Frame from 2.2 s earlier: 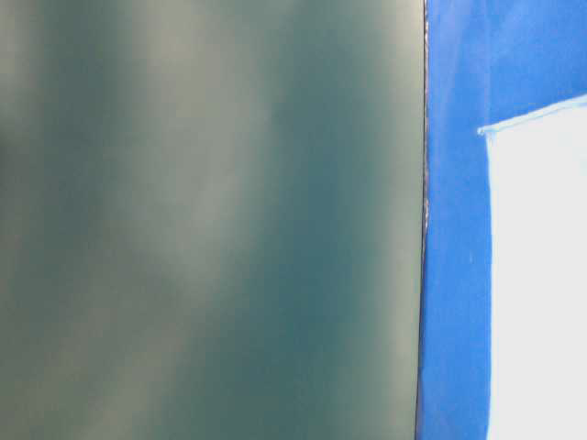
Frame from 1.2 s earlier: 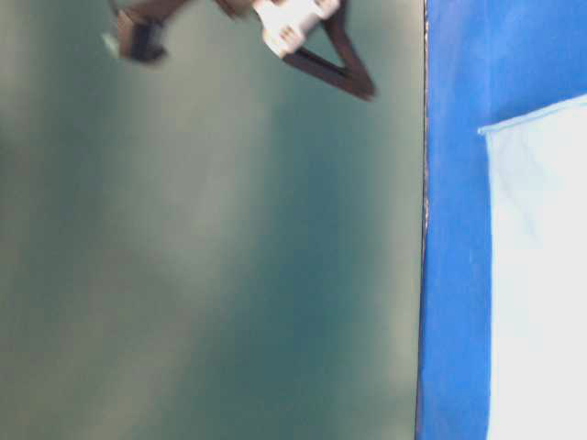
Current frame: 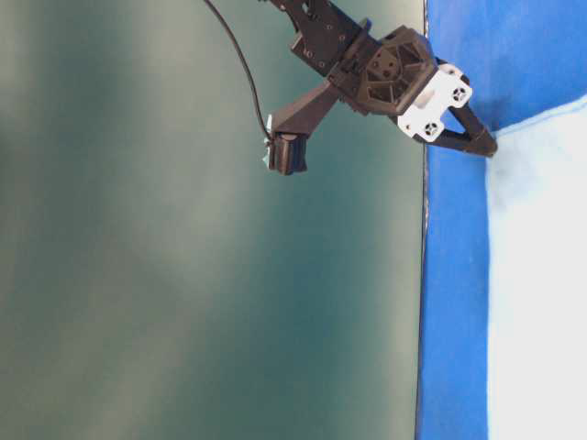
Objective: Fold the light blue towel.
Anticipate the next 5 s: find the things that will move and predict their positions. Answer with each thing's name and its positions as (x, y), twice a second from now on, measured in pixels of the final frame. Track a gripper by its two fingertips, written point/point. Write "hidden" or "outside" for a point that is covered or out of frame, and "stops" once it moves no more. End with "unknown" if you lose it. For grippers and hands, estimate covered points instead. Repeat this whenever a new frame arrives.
light blue towel: (540, 277) (529, 279) (518, 281) (547, 277) (571, 264) (576, 249) (576, 249) (576, 250) (577, 255) (577, 257) (522, 260)
robot's right gripper: (491, 150)/(481, 142) (451, 148)/(442, 140) (430, 156)/(423, 148) (506, 143)/(494, 140) outside outside (577, 88)/(524, 114) (513, 144)/(479, 137) (577, 143)/(534, 127) (581, 128)/(565, 124) (455, 134)/(448, 130)

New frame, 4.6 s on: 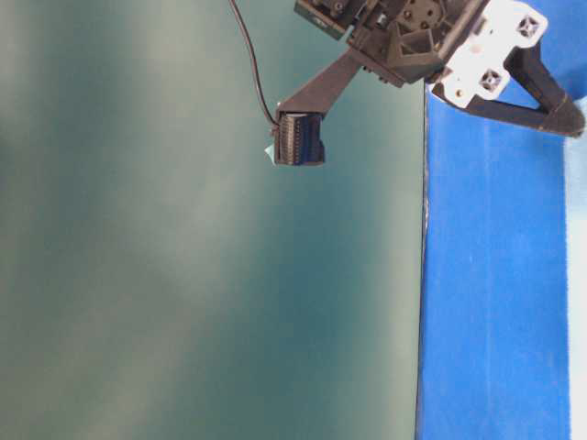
light blue towel: (577, 257) (506, 260) (461, 268) (415, 276) (396, 287) (405, 255) (418, 156) (428, 78) (485, 42) (516, 125) (518, 148)
robot's left gripper: outside outside outside outside outside (263, 227)/(265, 232) (278, 145)/(281, 148) outside outside (529, 130)/(541, 129) (538, 137)/(550, 135)
robot's right gripper: (582, 125)/(566, 120) (406, 134)/(402, 130) (255, 120)/(261, 119) (250, 129)/(256, 125) (261, 184)/(263, 174) (263, 205)/(264, 194) (278, 207)/(278, 196) (293, 117)/(292, 108) (356, 111)/(353, 103) (379, 207)/(374, 196) (378, 217)/(372, 207)

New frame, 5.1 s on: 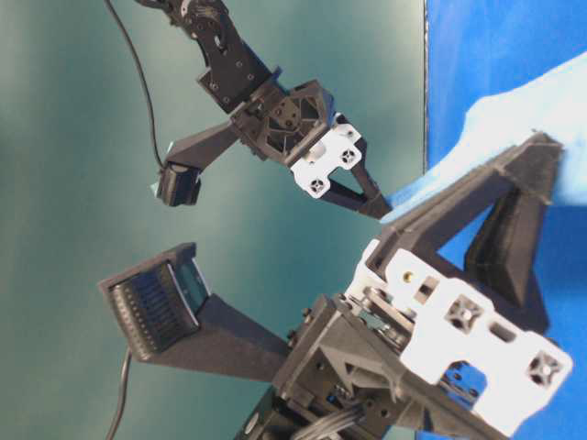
light blue towel: (518, 148) (529, 175) (533, 186) (533, 186) (533, 186) (533, 186) (533, 186) (532, 186) (530, 186) (526, 186) (503, 190)
robot's left gripper: (530, 135)/(557, 133) (462, 137)/(539, 137) (314, 324)/(336, 387) outside outside (258, 419)/(261, 436) (376, 295)/(397, 273) (452, 265)/(482, 238) (472, 249)/(478, 244) (458, 248)/(464, 245) (407, 246)/(413, 241)
robot's right gripper: (378, 217)/(372, 206) (377, 220)/(357, 193) (297, 148)/(285, 128) (225, 20)/(232, 27) (261, 1)/(266, 12) (319, 72)/(315, 60) (408, 131)/(392, 105) (485, 140)/(461, 114) (484, 131)/(476, 120) (466, 128)/(458, 117) (418, 124)/(413, 113)

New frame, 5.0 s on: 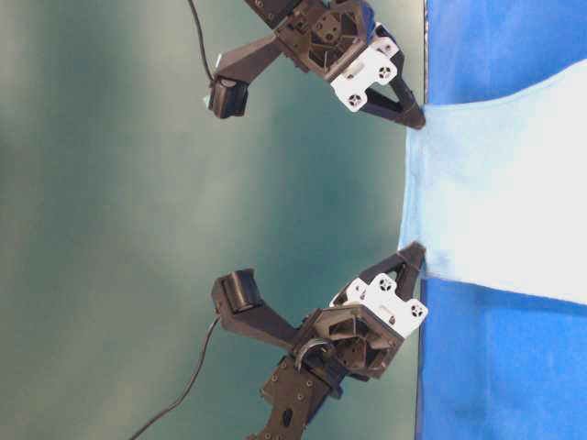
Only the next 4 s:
light blue towel: (503, 190) (491, 186) (513, 180) (541, 178) (553, 183) (552, 190) stops
robot's left gripper: (407, 246)/(413, 241) (387, 239)/(393, 236) (452, 269)/(462, 270) outside outside (519, 274)/(581, 295) (370, 355)/(397, 393) outside unknown
robot's right gripper: (418, 124)/(413, 113) (389, 122)/(384, 112) (449, 92)/(440, 89) (555, 45)/(542, 45) outside/(572, 49) (530, 87)/(505, 83) outside/(349, 4) outside unknown

